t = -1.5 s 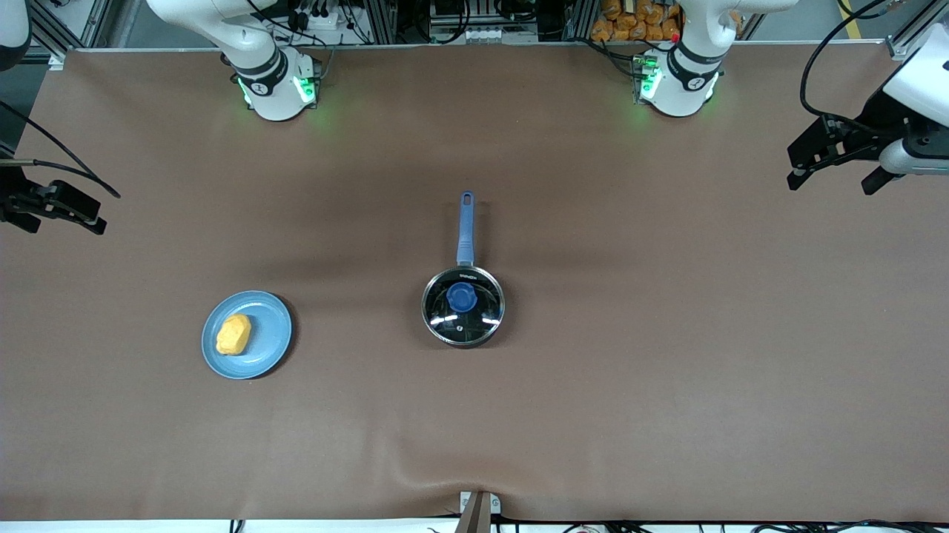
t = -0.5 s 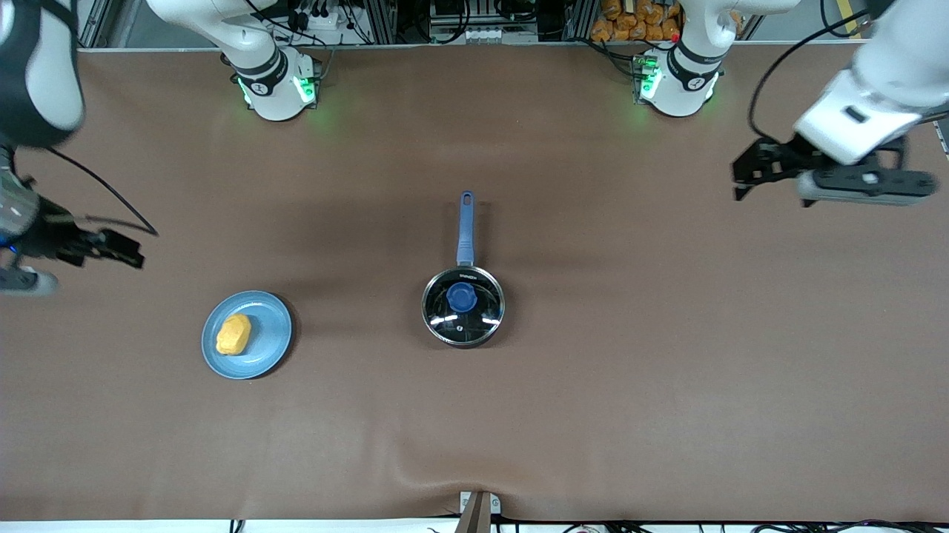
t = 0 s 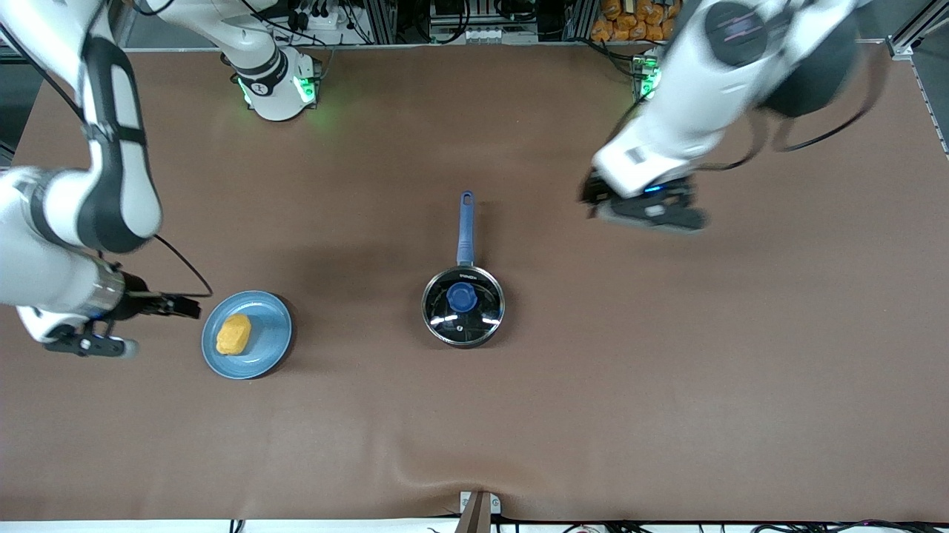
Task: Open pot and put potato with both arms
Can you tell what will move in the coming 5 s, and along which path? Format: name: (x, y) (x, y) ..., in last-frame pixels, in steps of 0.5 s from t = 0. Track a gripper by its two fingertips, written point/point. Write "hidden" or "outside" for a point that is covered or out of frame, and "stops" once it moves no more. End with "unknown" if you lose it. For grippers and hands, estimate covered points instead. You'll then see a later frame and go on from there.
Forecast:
yellow potato: (233, 335) (233, 335) (233, 335) (234, 335) (240, 338) (284, 338) (341, 326) (365, 323) stops
robot's left gripper: (588, 215)/(642, 225) (502, 247)/(550, 253) (466, 273)/(513, 274) (443, 291)/(487, 289) (443, 293)/(485, 291) (444, 294)/(486, 292) (446, 296)/(488, 294) (433, 293)/(476, 292) (442, 303)/(484, 301) (445, 305)/(483, 303) (444, 302)/(465, 300)
robot's right gripper: (154, 311)/(198, 315) (196, 326)/(234, 332) (213, 334)/(248, 341) (220, 335)/(252, 343) (228, 340)/(249, 343) (273, 347)/(296, 347) (336, 331)/(360, 333) (356, 328)/(380, 330) stops

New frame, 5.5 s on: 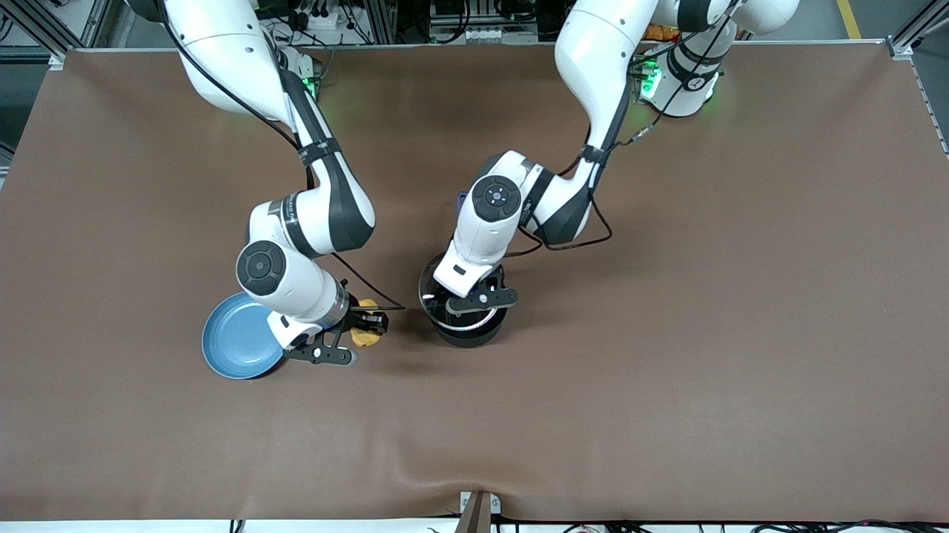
yellow potato: (366, 323) (371, 323) (422, 310) (456, 314) (469, 312) stops
glass lid with blue knob: (460, 292) (471, 284) (539, 302) (614, 296) (646, 294) (661, 305) (671, 312) stops
robot's left gripper: (450, 295)/(469, 293) (464, 287)/(485, 284) (532, 301)/(554, 303) (606, 298)/(627, 300) (635, 296)/(655, 298) (652, 307)/(671, 309) (656, 314)/(688, 316) (647, 321)/(691, 327) (678, 296)/(729, 307) (746, 258)/(806, 274) (785, 191)/(849, 202)
robot's right gripper: (356, 328)/(380, 330) (361, 328)/(385, 330) (403, 313)/(428, 315) (445, 317)/(470, 317) (457, 316)/(481, 316) (459, 313)/(481, 313) (455, 313)/(485, 314) (443, 313)/(484, 315) (392, 313)/(438, 317) (274, 311)/(325, 319) (172, 315)/(227, 322)

